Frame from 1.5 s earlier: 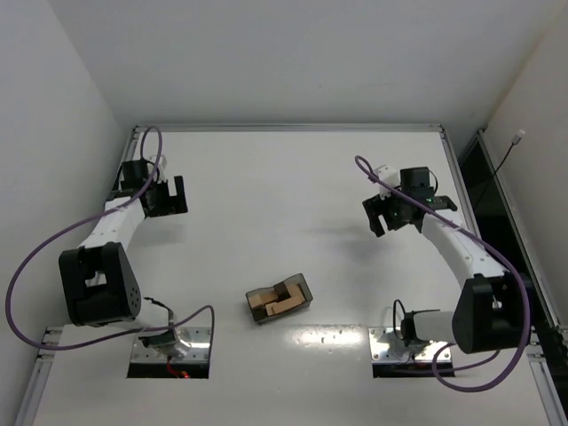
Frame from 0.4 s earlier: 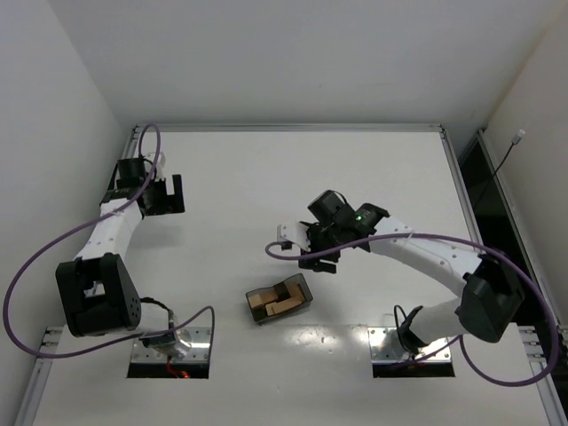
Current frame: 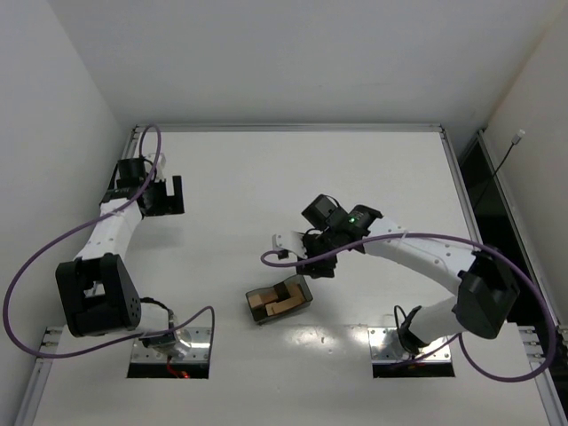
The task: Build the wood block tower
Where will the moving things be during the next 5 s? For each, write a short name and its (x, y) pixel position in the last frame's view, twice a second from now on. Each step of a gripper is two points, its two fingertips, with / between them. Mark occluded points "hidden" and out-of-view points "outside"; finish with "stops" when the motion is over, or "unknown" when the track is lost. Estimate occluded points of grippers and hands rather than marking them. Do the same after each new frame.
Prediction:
smoky transparent plastic bin: (280, 299) (280, 299) (280, 299) (280, 299) (280, 292) (286, 233) (304, 186) (294, 192) (285, 197) (280, 195) (288, 173)
flat light wood plank: (288, 304) (288, 304) (288, 304) (288, 304) (288, 298) (289, 240) (299, 183) (289, 190) (271, 201) (230, 219) (226, 221)
flat light wood plank: (295, 293) (295, 293) (295, 293) (295, 293) (295, 287) (302, 242) hidden hidden hidden hidden hidden
thick light wood block: (268, 297) (268, 297) (268, 297) (268, 297) (269, 290) (276, 228) (295, 186) (287, 195) (277, 205) (264, 215) (263, 219)
small light wood cube: (256, 302) (256, 302) (256, 302) (256, 302) (257, 293) (266, 226) (288, 184) (278, 193) (268, 201) (255, 209) (254, 211)
small light wood cube: (272, 309) (272, 309) (272, 309) (272, 309) (272, 301) (277, 238) (293, 179) (282, 186) (272, 194) (265, 202) (266, 206)
small dark wood block: (260, 313) (260, 313) (260, 313) (260, 313) (260, 305) (264, 241) hidden hidden hidden (264, 193) (251, 197)
dark wood arch block: (281, 291) (281, 291) (281, 291) (281, 291) (282, 284) (288, 233) hidden hidden hidden hidden (268, 236)
robot's left gripper: (154, 210)/(184, 208) (153, 210)/(183, 208) (152, 205)/(182, 203) stops
robot's right gripper: (311, 277)/(308, 262) (296, 275)/(293, 268) (291, 279)/(287, 273) (293, 284)/(289, 278) (291, 281)/(291, 281) (302, 217)/(302, 217) (314, 188)/(314, 188) (302, 203)/(302, 203) (292, 196)/(292, 196) (287, 196)/(287, 196) (295, 175)/(295, 175)

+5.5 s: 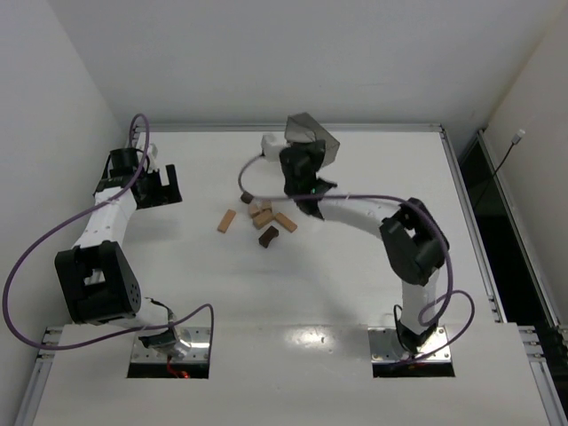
smoky transparent plastic bin: (312, 139) (365, 160) (395, 163) (400, 161) stops
robot's left gripper: (153, 204)/(182, 199) (159, 202)/(187, 197) (164, 203)/(191, 198) (167, 205)/(193, 200) (168, 203)/(194, 198) (167, 202)/(193, 198) (166, 202)/(192, 197) (167, 204)/(193, 199) stops
robot's right gripper: (322, 140)/(322, 140) (382, 164)/(382, 164) (407, 168)/(407, 168) (411, 162)/(423, 162) (394, 164)/(413, 163) (315, 194)/(327, 182) (301, 232)/(308, 221) (286, 223)/(293, 211) (281, 220)/(287, 209) (280, 223)/(283, 218) (279, 217)/(279, 216)

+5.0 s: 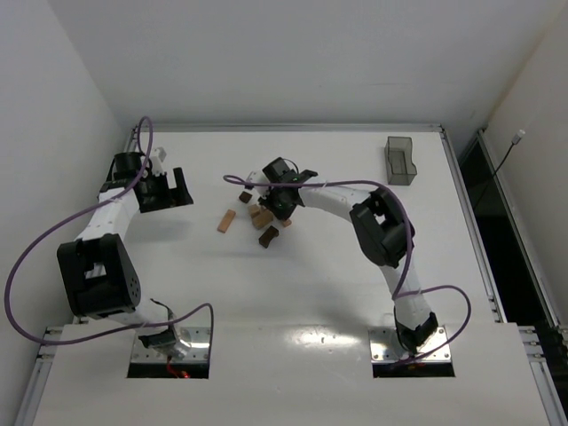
flat light wood plank: (226, 221) (226, 221) (226, 221) (226, 221) hidden hidden (228, 222) (230, 188) (261, 187) (283, 193) (284, 196)
flat light wood plank: (283, 217) (287, 206) (293, 198) stops
robot's left gripper: (167, 206)/(193, 201) (167, 205)/(193, 200) (167, 205)/(193, 200) (198, 210)/(224, 213) (212, 227)/(235, 233) (219, 221)/(239, 227) (230, 224)/(234, 225) (231, 193)/(235, 194) (263, 186)/(267, 186) (287, 193)/(291, 194) (286, 201)/(290, 201)
robot's right gripper: (279, 217)/(279, 216) (283, 203)/(283, 203) (288, 203)/(294, 198) (285, 173)/(294, 166) (314, 180)/(324, 173) (321, 177)/(331, 172) (326, 176)/(335, 172) (327, 180)/(335, 176) (334, 178)/(343, 176) (344, 182)/(353, 180) (346, 182)/(355, 181)

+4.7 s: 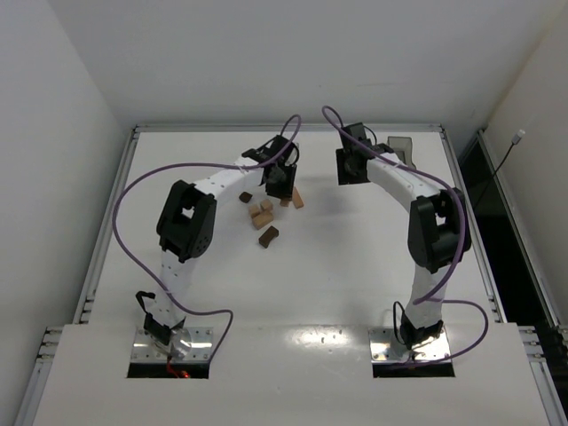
robot's left gripper: (287, 199)/(291, 199) (284, 199)/(288, 200) (282, 201)/(286, 201) (285, 204)/(289, 204) (287, 202)/(298, 203) (284, 200)/(298, 202) (263, 172)/(281, 172) (227, 174)/(255, 173) (226, 174)/(254, 172) (228, 176)/(256, 174) (230, 179)/(257, 177)
robot's right gripper: (345, 182)/(355, 181) (345, 182)/(355, 181) (343, 187)/(352, 186) (342, 186)/(351, 185) (341, 186)/(349, 186) (339, 186)/(344, 185) (327, 183)/(330, 182) (314, 198)/(314, 198) (304, 203)/(305, 202) (315, 197)/(316, 197) (314, 191)/(315, 191)

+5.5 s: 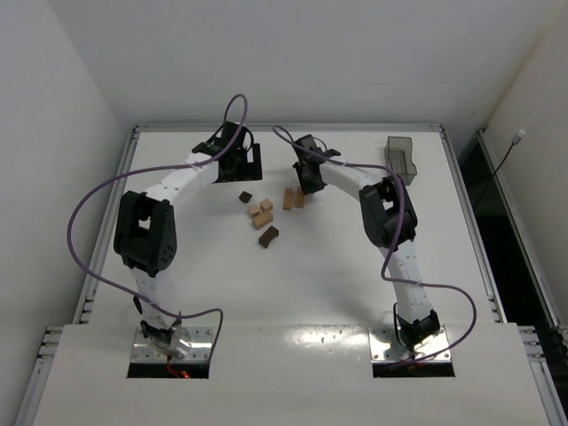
robot's left gripper: (230, 180)/(258, 178) (231, 180)/(258, 179) (231, 181)/(258, 179) (232, 181)/(259, 179) (232, 181)/(259, 179) (233, 180)/(260, 178) (233, 181)/(260, 179) (232, 185)/(259, 184) (232, 203)/(256, 210) (252, 202)/(265, 213) (259, 191)/(270, 202)
robot's right gripper: (307, 192)/(309, 192) (302, 194)/(305, 193) (300, 196)/(304, 195) (302, 202)/(306, 201) (298, 204)/(302, 202) (303, 202)/(307, 201) (301, 194)/(305, 193) (315, 190)/(319, 189) (323, 180)/(348, 168) (334, 191)/(357, 178) (334, 192)/(357, 180)

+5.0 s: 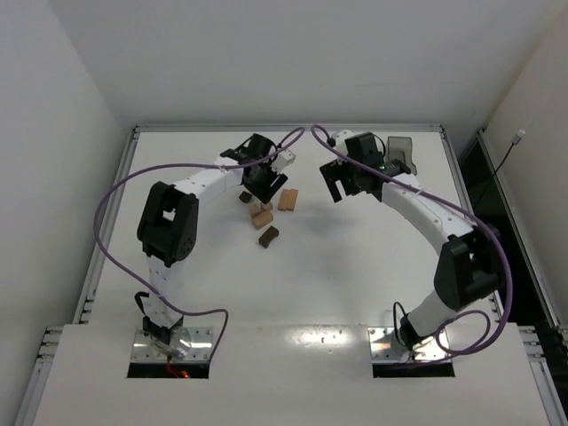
small light wood cube: (266, 206) (266, 206) hidden hidden (266, 203) (277, 188) (281, 192) (285, 195) stops
robot's left gripper: (259, 190)/(270, 201) (263, 194)/(273, 204) (267, 200)/(276, 209) (268, 205)/(273, 210) (265, 203)/(270, 205) (277, 186)/(283, 187) (282, 193)/(288, 194) (287, 194)/(292, 195) (288, 195)/(293, 196) (289, 194)/(295, 195) (282, 194)/(300, 198)

